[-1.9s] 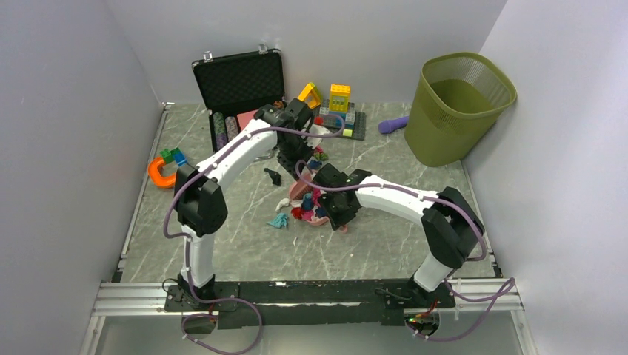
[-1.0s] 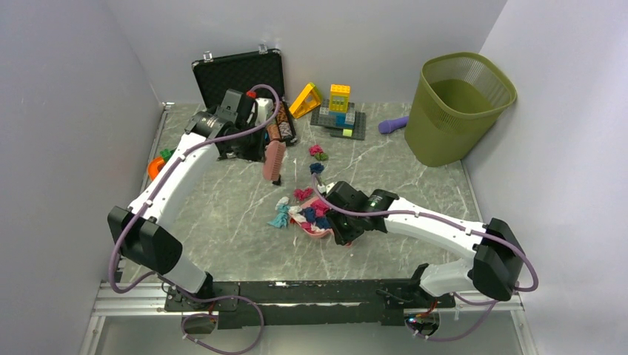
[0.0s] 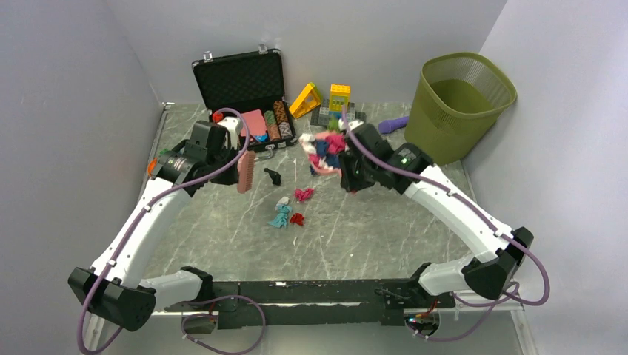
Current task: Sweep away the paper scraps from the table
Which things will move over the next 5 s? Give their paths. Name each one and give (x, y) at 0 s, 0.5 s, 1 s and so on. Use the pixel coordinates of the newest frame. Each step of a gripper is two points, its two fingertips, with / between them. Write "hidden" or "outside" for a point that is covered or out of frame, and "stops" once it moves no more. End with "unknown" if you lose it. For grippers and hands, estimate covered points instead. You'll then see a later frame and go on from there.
pink hand brush: (243, 172) (245, 180) (251, 185) (255, 187) (257, 188) (262, 187) (274, 180) (302, 155) (314, 139) (291, 170) (270, 154)
pink dustpan: (328, 158) (372, 114) (430, 85) (454, 73) (457, 67) (453, 57) (431, 45) (386, 97) (376, 156) (361, 188) (340, 206)
magenta paper scrap: hidden (315, 150) (315, 150) (315, 150) (315, 150) (315, 150) (315, 150) hidden (313, 151) (288, 176) (288, 184)
green paper scrap: hidden (322, 156) (322, 156) (322, 156) (322, 156) (322, 156) (322, 156) hidden (322, 156) (307, 179) (302, 182)
clump of pink, blue and white paper scraps: (325, 150) (368, 106) (432, 78) (461, 71) hidden hidden hidden hidden hidden hidden hidden
robot's left gripper: (237, 176)/(237, 176) (238, 184)/(238, 185) (245, 188)/(245, 188) (247, 190)/(247, 190) (249, 192)/(250, 192) (250, 192)/(250, 192) (255, 189)/(255, 189) (293, 157)/(293, 157) (307, 139)/(307, 139) (285, 169)/(286, 168) (266, 163)/(267, 163)
robot's right gripper: (345, 185)/(351, 183) (382, 145)/(389, 145) (432, 115)/(439, 118) (439, 84)/(440, 90) (439, 85)/(437, 91) (449, 74)/(444, 78) (431, 69)/(429, 73) (369, 130)/(372, 132) (376, 189)/(382, 190) (370, 213)/(376, 214) (355, 224)/(361, 222)

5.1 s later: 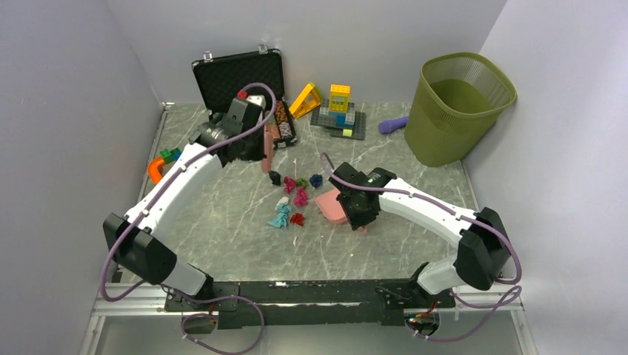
pink hand brush: (267, 150) (272, 161) (285, 173) (294, 182) (278, 170) (262, 157) (249, 160) (245, 173) (248, 182) stops
pink dustpan: (337, 208) (326, 212) (314, 213) (304, 213) (307, 201) (310, 190) (342, 142) (414, 78) (462, 65) (469, 61) (463, 57)
black paper scrap: (274, 177) (280, 185) (288, 196) (295, 204) (301, 191) (307, 178) (342, 132) (417, 71) (468, 64) hidden hidden
small turquoise paper scrap: (284, 208) (281, 205) (278, 202) (277, 200) stops
small white paper scrap: (283, 201) (280, 199) (278, 196) (277, 190) stops
red paper scrap: (297, 219) (293, 215) (288, 211) (284, 207) (289, 196) (294, 185) (327, 137) (404, 69) (458, 58) hidden hidden
magenta paper scrap: (300, 197) (302, 201) (303, 205) (304, 211) (310, 202) (315, 192) (347, 148) (415, 87) (460, 77) hidden hidden
magenta paper scrap: (289, 184) (293, 190) (297, 197) (302, 205) (308, 196) (313, 187) (344, 144) (414, 83) (461, 74) hidden hidden
green paper scrap: (301, 182) hidden hidden hidden hidden (322, 167) (355, 129) (431, 74) (478, 72) hidden hidden
robot's left gripper: (260, 155)/(261, 155) (253, 164)/(254, 164) (284, 164)/(284, 164) (293, 176)/(294, 176) (285, 171)/(286, 171) (257, 155)/(257, 155) (233, 169)/(234, 169) (232, 177)/(232, 177) (236, 186)/(237, 186) stops
robot's right gripper: (356, 227)/(361, 224) (348, 248)/(353, 244) (332, 239)/(337, 235) (323, 229)/(327, 225) (334, 234)/(338, 230) (334, 224)/(339, 220) (347, 170)/(353, 168) (405, 111)/(412, 112) (449, 89)/(450, 95) (453, 83)/(449, 88) (456, 79)/(452, 83)

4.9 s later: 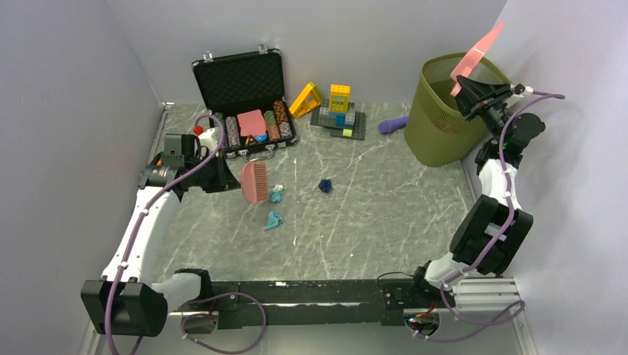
pink hand brush: (251, 182) (252, 180) (309, 170) (325, 175) (284, 184) (248, 173) (233, 169) (256, 164) (271, 175) (290, 189) (287, 195)
pink dustpan: (475, 57) (412, 55) (388, 128) (414, 162) (409, 176) (359, 198) (315, 258) (297, 262) (297, 249) stops
small turquoise paper scrap: (275, 196) (275, 196) (275, 196) (275, 196) hidden (270, 196) (270, 196) (270, 196) (271, 196) (280, 215) (288, 233)
small white paper scrap: (276, 188) (276, 188) (276, 188) (276, 188) hidden (274, 188) (274, 188) (274, 188) (275, 188) hidden (292, 227)
dark blue paper scrap: (325, 185) (325, 185) (325, 185) hidden (281, 194) (276, 202) (276, 203) (276, 203) (276, 203) (284, 218) (285, 241)
robot's left gripper: (239, 185)/(239, 185) (239, 183)/(239, 183) (293, 175)/(293, 175) (319, 169)/(320, 169) (276, 188)/(277, 188) (243, 180)/(243, 180) (230, 165)/(231, 165) (260, 157)/(260, 158) (277, 171)/(277, 171) (286, 188)/(287, 189) (282, 190)/(282, 190)
robot's right gripper: (456, 78)/(452, 83) (403, 88)/(403, 92) (366, 171)/(370, 173) (401, 193)/(407, 196) (404, 208)/(409, 211) (366, 225)/(373, 226) (338, 280)/(343, 277) (321, 279)/(325, 275) (322, 264)/(327, 260) stops

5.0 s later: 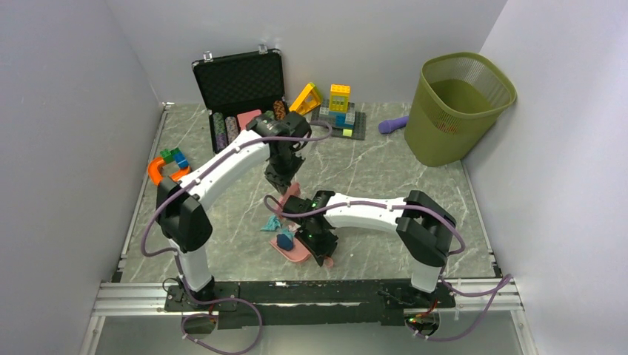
pink hand brush: (289, 195) (252, 192) (265, 211) (287, 216) (269, 189) (225, 173) (220, 181) (221, 186) (225, 187) (230, 187) (246, 186)
pink dustpan: (296, 245) (296, 245) (296, 245) (296, 245) (296, 239) (297, 197) (366, 88) (425, 51) (457, 57) (441, 47) (338, 125)
large turquoise paper scrap: (271, 224) (271, 224) (272, 225) (302, 251) (303, 244) (304, 205) (366, 97) (426, 60) hidden hidden hidden
small turquoise paper scrap: (287, 233) (288, 233) (289, 233) (305, 248) (306, 242) (307, 203) (371, 93) (430, 61) hidden hidden hidden
dark blue paper scrap: (285, 241) (286, 240) (286, 240) (297, 249) (295, 242) (296, 203) (358, 92) (423, 49) hidden hidden hidden
robot's left gripper: (283, 192)/(284, 192) (254, 186)/(255, 187) (272, 203)/(273, 204) (288, 209)/(288, 209) (260, 182)/(260, 182) (217, 178)/(218, 178) (213, 186)/(214, 186) (215, 192)/(216, 192) (218, 193)/(218, 193) (222, 192)/(223, 192) (237, 190)/(237, 190)
robot's right gripper: (322, 263)/(326, 259) (323, 261)/(327, 257) (323, 262)/(327, 258) (324, 263)/(328, 258) (324, 256)/(329, 252) (321, 223)/(326, 219) (367, 126)/(373, 126) (408, 78)/(410, 83) (437, 74)/(433, 78) (417, 75)/(414, 79) (334, 162)/(339, 163)

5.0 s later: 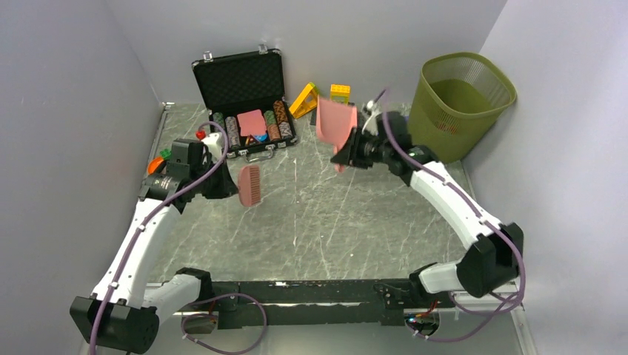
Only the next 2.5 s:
pink hand brush: (246, 186) (259, 190) (262, 191) (291, 180) (309, 185) (315, 186)
pink dustpan: (337, 126) (357, 171) stops
robot's left gripper: (236, 190)/(237, 190) (247, 193)/(248, 193) (249, 193)/(250, 193) (274, 182)/(274, 182) (275, 180)/(290, 169) (231, 178)/(255, 174)
robot's right gripper: (333, 160)/(338, 161) (361, 199)/(367, 199) (346, 189)/(372, 189) (356, 187)/(383, 188) (366, 181)/(393, 183) (380, 176)/(408, 179)

